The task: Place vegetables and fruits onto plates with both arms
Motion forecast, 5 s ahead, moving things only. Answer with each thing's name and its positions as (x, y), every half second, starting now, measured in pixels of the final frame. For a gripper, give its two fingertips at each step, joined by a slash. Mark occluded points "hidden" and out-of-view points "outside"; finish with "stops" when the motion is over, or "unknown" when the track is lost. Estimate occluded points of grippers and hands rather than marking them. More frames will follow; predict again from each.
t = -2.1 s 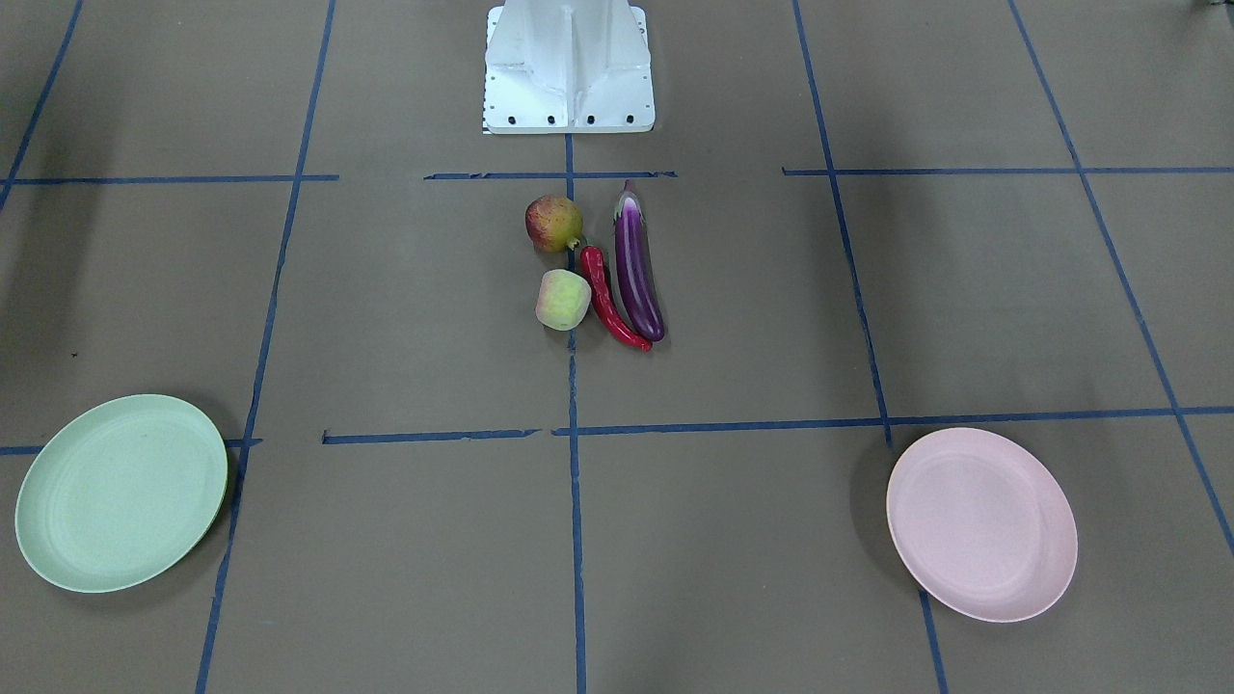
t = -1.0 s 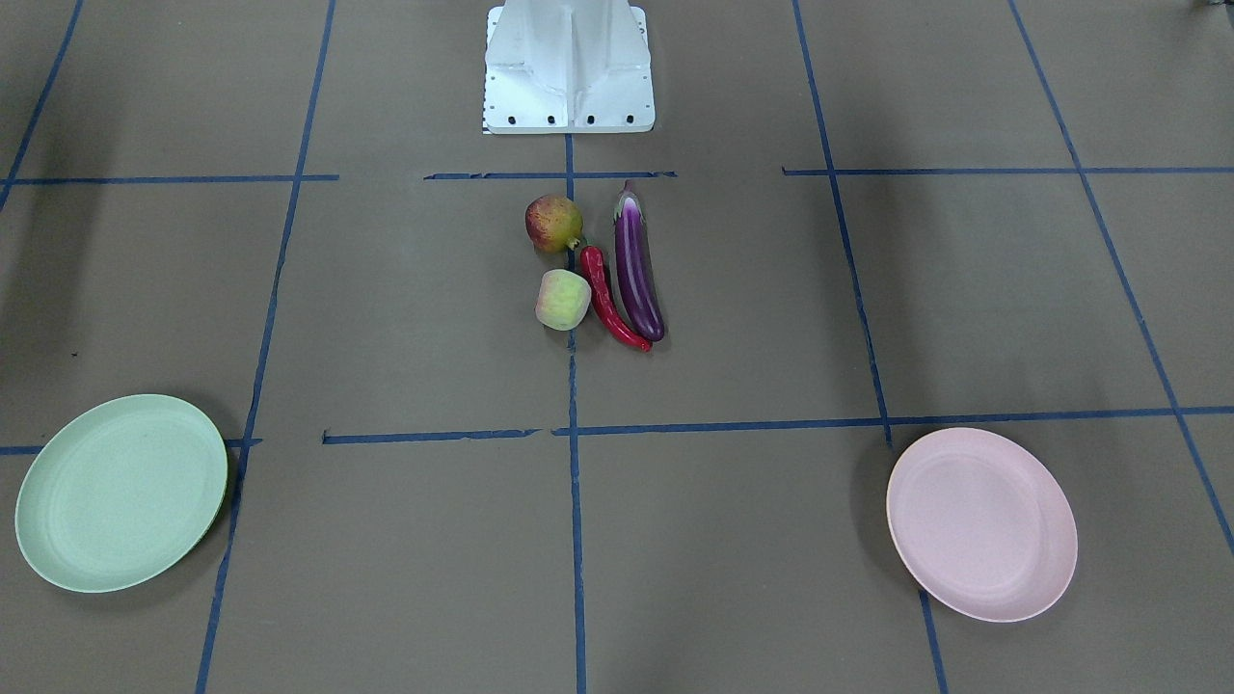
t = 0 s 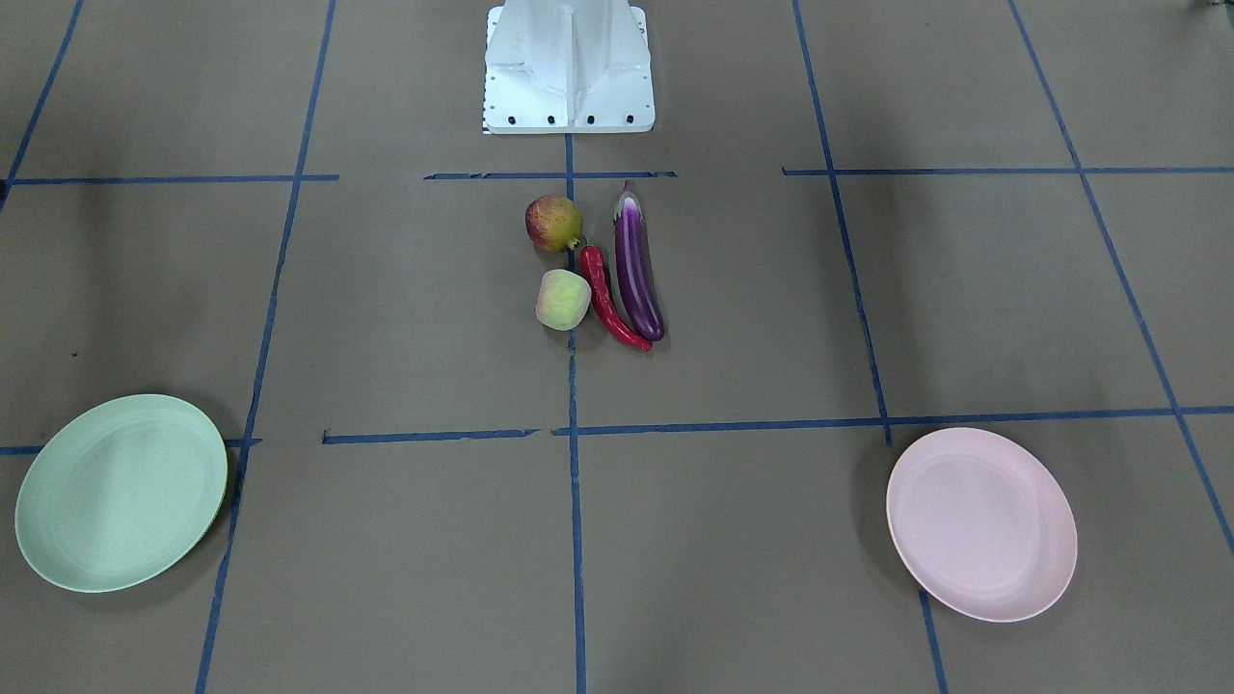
red-green pomegranate: (553, 224) (553, 224) (553, 224) (553, 224) (553, 224) (557, 225) (516, 241) (367, 294) (218, 347) (125, 397) (107, 442)
robot's left gripper: outside outside/(1232, 206) outside/(1228, 207) outside/(1221, 208) outside/(1219, 208) outside/(1218, 208) outside/(1178, 214) (1114, 269)/(1054, 244) (865, 271)/(809, 248) (692, 237)/(634, 220) (656, 220)/(600, 207)
robot's right gripper: outside (251, 209)/(185, 218) (491, 199)/(426, 196) (562, 205)/(496, 201) (575, 215)/(512, 213) (592, 232)/(533, 233) (578, 233)/(525, 234) (448, 227)/(388, 226) (272, 319)/(202, 317) (145, 427)/(67, 431) (142, 456)/(51, 463)

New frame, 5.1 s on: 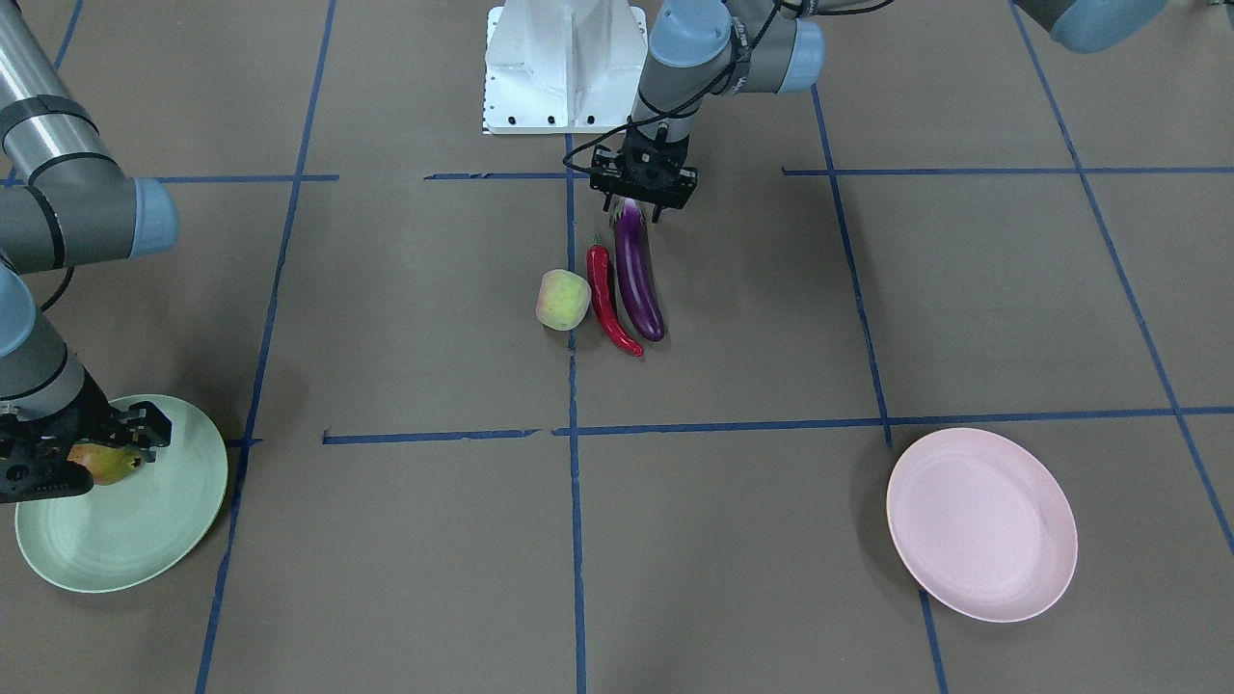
pale green peach: (563, 299) (563, 299) (563, 299) (563, 299) (563, 299) (563, 299) (527, 313) (399, 350) (272, 387) (157, 468) (109, 507)
purple eggplant: (636, 266) (645, 288) (781, 363) (920, 439) (949, 463) (979, 487) (993, 515) (984, 525) (976, 534) stops
robot's left gripper: (650, 219)/(599, 208) (636, 235)/(614, 230) (740, 309)/(717, 308) (884, 374)/(861, 374) (924, 397)/(900, 397) (932, 403)/(909, 404) (959, 447)/(935, 446) (983, 467)/(921, 465) (871, 403)/(806, 402) (731, 340)/(670, 339) (653, 303)/(590, 303)
robot's right gripper: (149, 454)/(58, 462) (203, 406)/(118, 416) (392, 299)/(323, 299) (515, 262)/(454, 251) (567, 279)/(510, 262) (591, 297)/(533, 279) (597, 315)/(543, 296) (535, 318)/(488, 303) (318, 387)/(259, 376) (178, 475)/(115, 465) (141, 515)/(55, 502)

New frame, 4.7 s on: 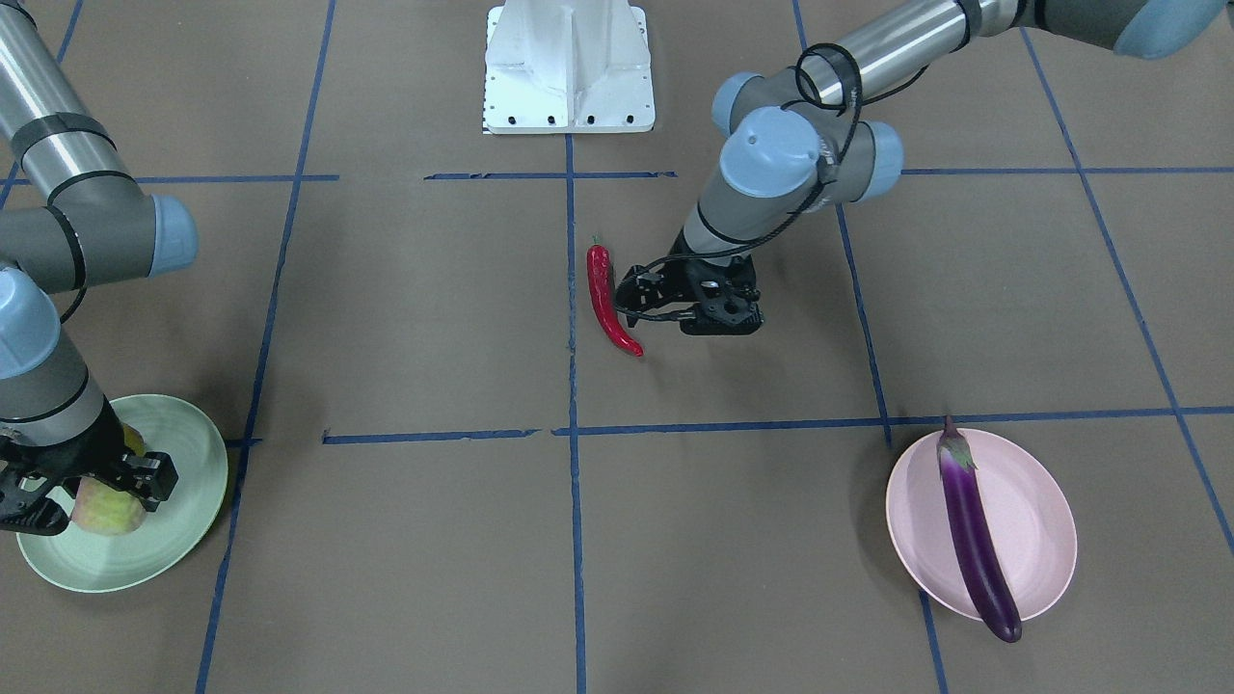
red chili pepper: (607, 303) (606, 304) (604, 304) (725, 371) (907, 474) (1065, 567) (1028, 557) (1006, 551) stops
robot's left gripper: (694, 325)/(631, 326) (637, 288)/(575, 287) (607, 273)/(571, 271) (662, 315)/(642, 314) (929, 447)/(905, 446) (1052, 509)/(1025, 504) (1092, 473)/(1014, 455) (1187, 393)/(1108, 370) outside outside outside
robot's right gripper: (154, 500)/(89, 490) (135, 520)/(45, 508) (128, 520)/(37, 508) (117, 436)/(30, 428) (78, 333)/outside (69, 310)/outside (62, 285)/outside outside outside outside outside

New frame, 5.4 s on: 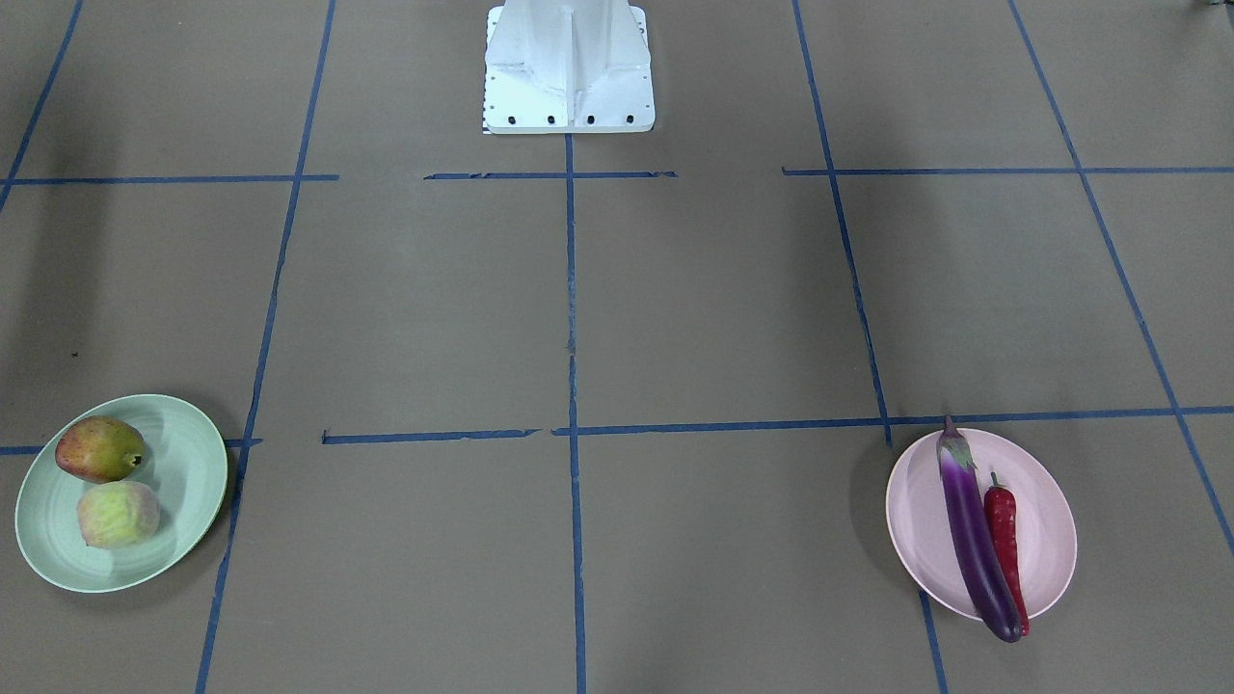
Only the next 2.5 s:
robot's left gripper: outside outside outside outside outside outside/(1231, 132)

